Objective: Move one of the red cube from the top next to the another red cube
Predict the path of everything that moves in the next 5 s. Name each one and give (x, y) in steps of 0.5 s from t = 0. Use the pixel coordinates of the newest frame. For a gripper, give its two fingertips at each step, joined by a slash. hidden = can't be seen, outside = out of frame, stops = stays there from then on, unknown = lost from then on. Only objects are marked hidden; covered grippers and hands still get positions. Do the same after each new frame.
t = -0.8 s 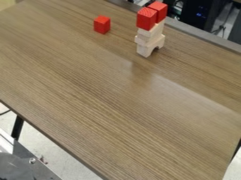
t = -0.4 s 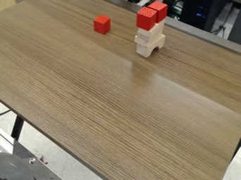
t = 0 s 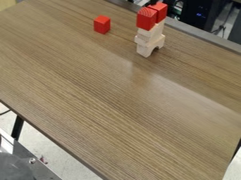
red cube: (157, 12) (156, 12) (155, 11) (154, 11) (149, 10) (137, 7) (125, 5) (117, 5) (115, 11) (113, 14) (108, 16)
black robot gripper: (152, 5)/(178, 8) (147, 5)/(173, 11) (144, 6)/(168, 14) (144, 9)/(163, 17) (139, 10)/(156, 17) (128, 8)/(144, 13) (117, 5)/(132, 10) (109, 6)/(125, 11) (106, 13)/(121, 18) (104, 16)/(119, 21) (100, 17)/(115, 21)

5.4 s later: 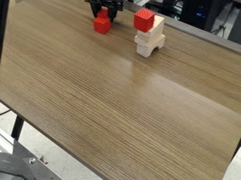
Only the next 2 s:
black robot gripper: (96, 18)/(111, 22) (96, 20)/(111, 25) (96, 21)/(111, 25) (96, 21)/(111, 26) (94, 23)/(111, 28)

